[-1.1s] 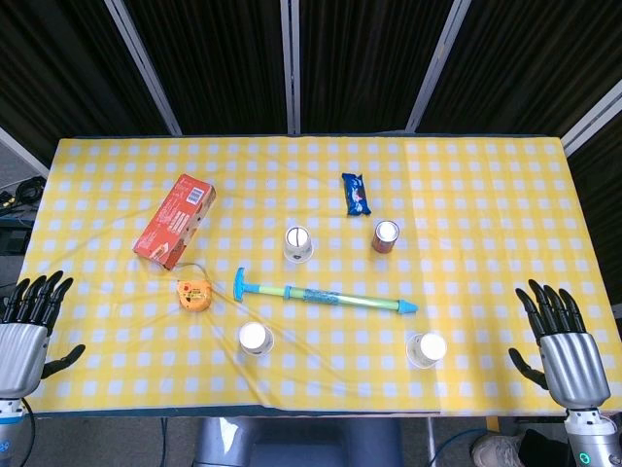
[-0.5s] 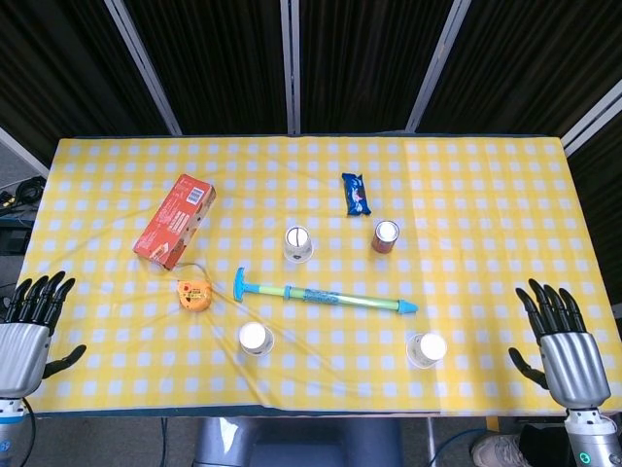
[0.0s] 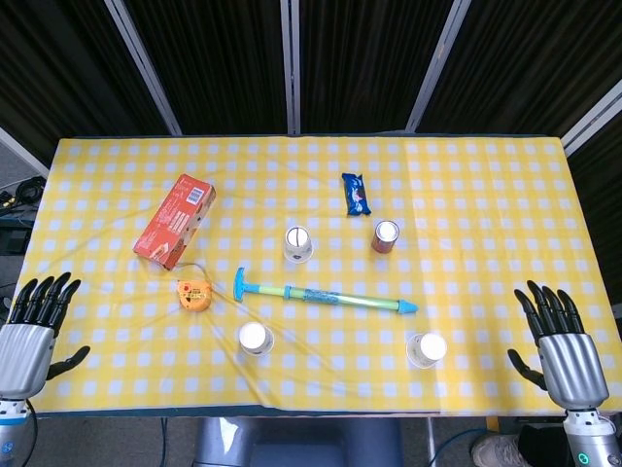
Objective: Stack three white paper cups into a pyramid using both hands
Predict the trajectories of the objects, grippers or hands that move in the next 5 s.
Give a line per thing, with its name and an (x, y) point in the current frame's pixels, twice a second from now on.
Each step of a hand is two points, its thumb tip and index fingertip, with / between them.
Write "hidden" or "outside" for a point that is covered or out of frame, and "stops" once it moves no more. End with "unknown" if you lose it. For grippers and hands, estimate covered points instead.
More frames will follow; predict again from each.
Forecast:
white paper cup: (256, 339) (256, 339) (256, 339) (256, 339) (256, 338) (262, 334) (290, 302) (321, 264) (333, 246) (331, 243) (327, 241)
left robot hand: (88, 348)/(80, 281) (149, 350)/(166, 293) (211, 351)/(241, 311) (242, 353)/(272, 315) (245, 350)/(272, 315) (248, 345)/(273, 311) (275, 313)/(299, 279) (307, 275)/(332, 239) (321, 258)/(347, 221) (320, 253)/(345, 215) (307, 254)/(332, 208)
right robot hand: (509, 350)/(515, 290) (516, 348)/(526, 288) (527, 345)/(543, 283) (532, 343)/(551, 282) (535, 343)/(555, 281) (536, 343)/(557, 281) (543, 339)/(565, 277) (552, 334)/(577, 272) (557, 332)/(583, 270) stops

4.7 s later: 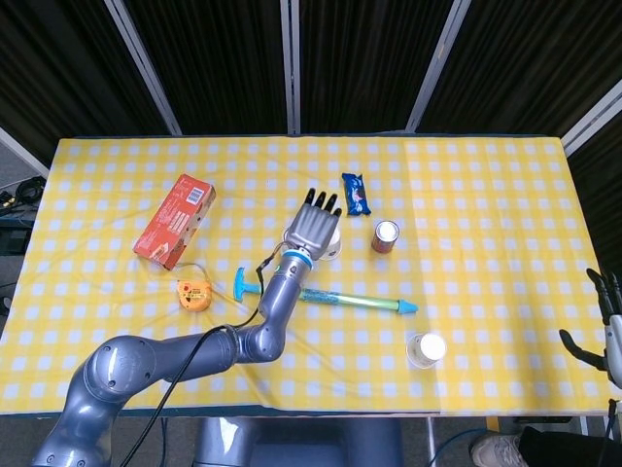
white paper cup: (427, 350) (427, 350) (427, 350) (427, 350) (427, 350) (427, 350) (426, 348) (417, 335) (387, 285) (341, 245) (318, 235)
left robot hand: (316, 251)/(340, 211) (300, 257)/(325, 205) (220, 287)/(235, 226) (140, 323)/(143, 262) (119, 341)/(119, 277) (119, 341)/(118, 278) (120, 342)/(120, 279) (120, 341)/(120, 278) (114, 334)/(111, 269) (114, 329)/(111, 264) (111, 326)/(107, 260)
right robot hand: (561, 331)/(587, 270) (557, 332)/(580, 271) (548, 334)/(568, 273) (523, 339)/(533, 286) (466, 364)/(456, 320) (439, 371)/(428, 328) (437, 362)/(428, 327) (429, 347)/(420, 315) (400, 299)/(391, 266) (353, 257)/(341, 225) (328, 244)/(318, 214)

